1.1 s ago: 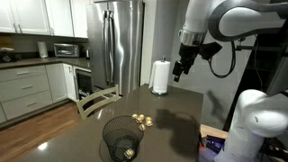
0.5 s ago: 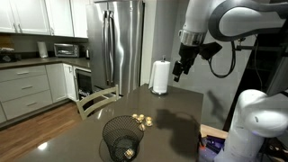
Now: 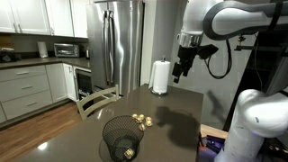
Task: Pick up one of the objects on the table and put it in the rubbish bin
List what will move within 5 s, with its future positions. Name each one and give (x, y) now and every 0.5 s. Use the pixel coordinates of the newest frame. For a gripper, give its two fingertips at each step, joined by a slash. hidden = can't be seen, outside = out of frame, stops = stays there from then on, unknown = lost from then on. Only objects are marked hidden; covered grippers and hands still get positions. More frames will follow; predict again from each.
gripper: (185, 76)/(176, 82) (180, 82)/(174, 87) (171, 89)/(165, 94) (166, 95)/(161, 100) (162, 101)/(159, 106) (156, 105)/(152, 110) (153, 108)/(150, 115) (154, 113)/(151, 120) (154, 116)/(151, 124) (152, 117)/(149, 122) (150, 119)/(150, 120)

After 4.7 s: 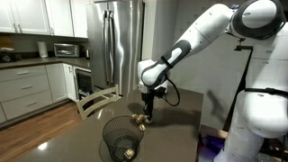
small gold-wrapped candy: (149, 123) (149, 123) (149, 123) (148, 123) (148, 119) (146, 116) (137, 116) (128, 116) (123, 122) (123, 136) (123, 144)
gripper: (151, 117)/(150, 120) (151, 119)/(149, 123) (152, 121)/(149, 126) (151, 123)/(150, 126) (150, 122)/(149, 124) (151, 115)/(150, 117) (148, 105)/(147, 107) (135, 109)/(135, 111) (123, 122)/(122, 124) (120, 120)/(117, 127) (124, 116)/(120, 125)

